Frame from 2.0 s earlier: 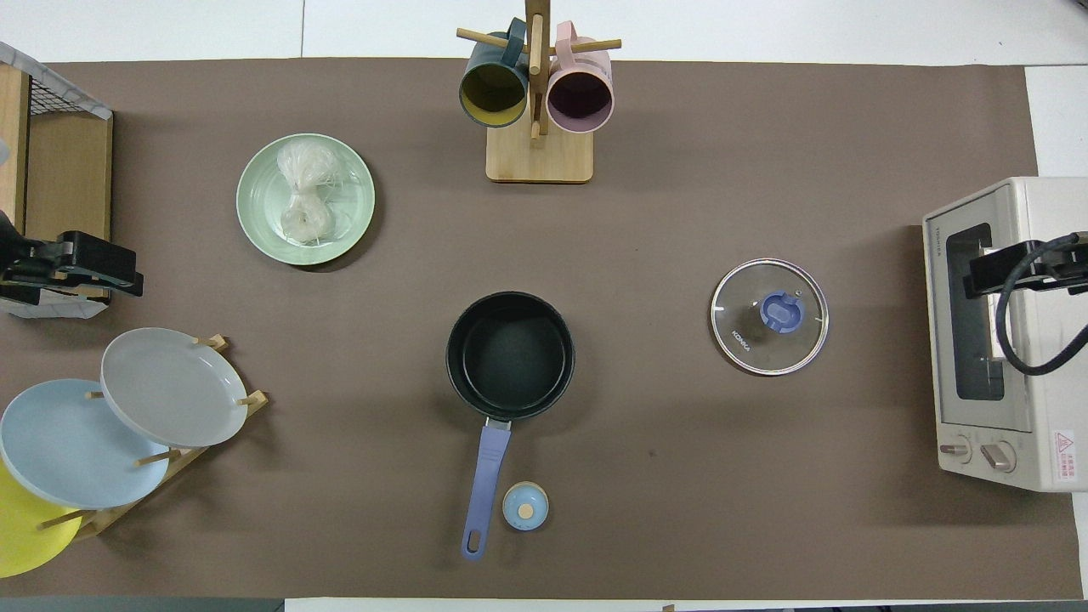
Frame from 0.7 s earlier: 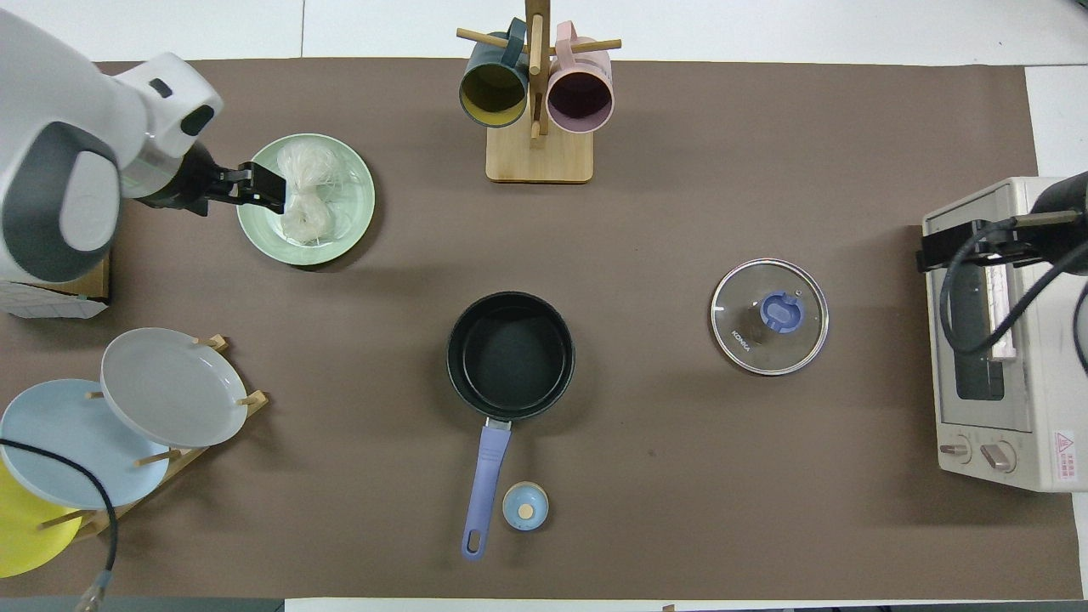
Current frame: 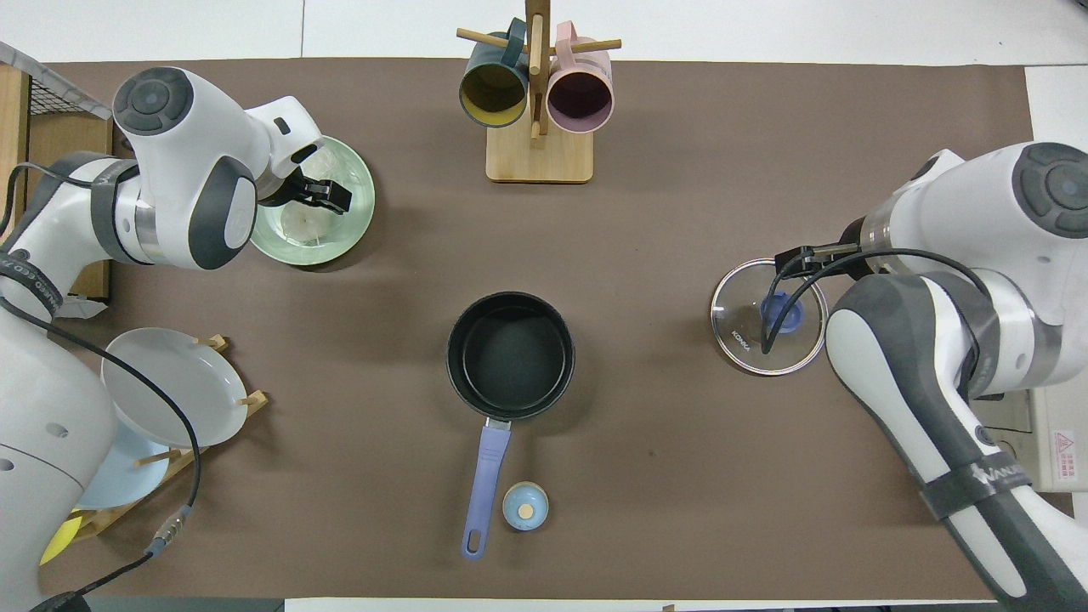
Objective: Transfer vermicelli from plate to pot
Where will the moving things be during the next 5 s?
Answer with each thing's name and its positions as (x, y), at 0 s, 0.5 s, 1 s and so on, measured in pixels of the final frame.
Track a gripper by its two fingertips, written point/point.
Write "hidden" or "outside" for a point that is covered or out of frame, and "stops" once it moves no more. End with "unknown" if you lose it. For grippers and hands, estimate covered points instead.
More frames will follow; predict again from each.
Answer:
white vermicelli bundle: (306, 190) (306, 190) (299, 195) (380, 278) (493, 355) (520, 357) (515, 356) (512, 357) hidden hidden hidden
glass lid with blue knob: (768, 316) (768, 316) (768, 316) (768, 316) (768, 315) (751, 300) (715, 292) (613, 314) hidden hidden hidden
robot's left gripper: (333, 202)/(275, 193) (323, 205)/(290, 198) (302, 200)/(286, 198) (345, 275)/(324, 277) (504, 368)/(486, 370) (524, 354)/(508, 356) (522, 350)/(493, 352) (335, 287)/(257, 294) (211, 273)/(126, 278) (173, 279)/(77, 283) (157, 297)/(58, 301)
robot's right gripper: (856, 262)/(787, 267) (817, 291)/(756, 298) (802, 300)/(747, 308) (797, 302)/(748, 310) (792, 302)/(752, 310) (784, 286)/(743, 294) (742, 274)/(697, 281) (657, 290)/(609, 293) (553, 339)/(504, 342) (539, 350)/(493, 352) (531, 353)/(484, 355)

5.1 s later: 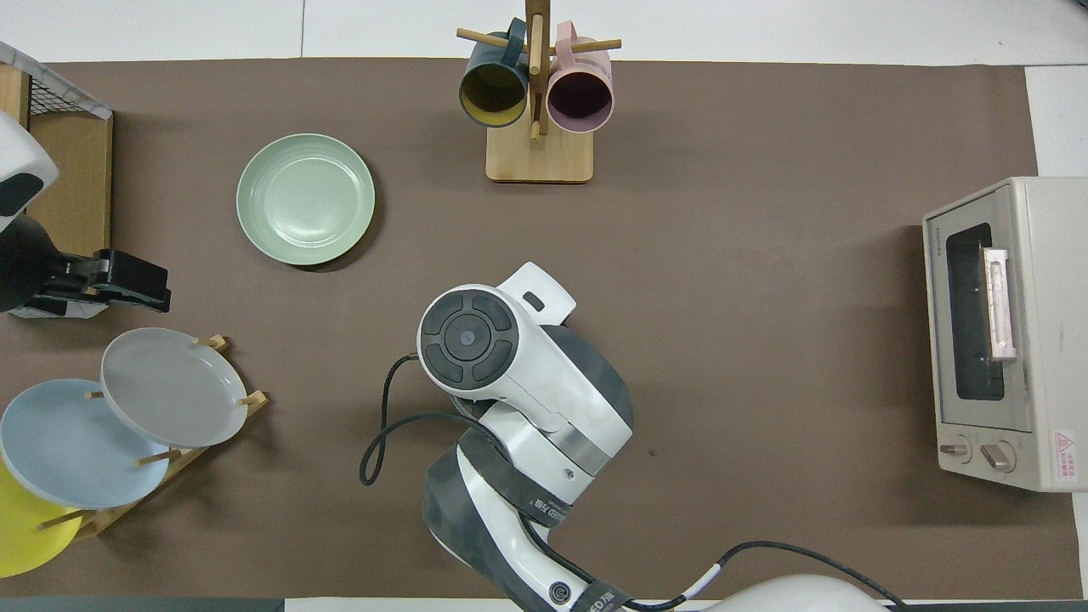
robot's right gripper: (531, 353)/(484, 354) (535, 343)/(489, 346) (529, 341)/(482, 342) (536, 339)/(475, 339) (635, 286)/(561, 284) (850, 262)/(760, 258) (1022, 272)/(927, 272) (1038, 268)/(946, 273) (1046, 279)/(954, 283) (1063, 279)/(972, 282) (1061, 279)/(968, 282)

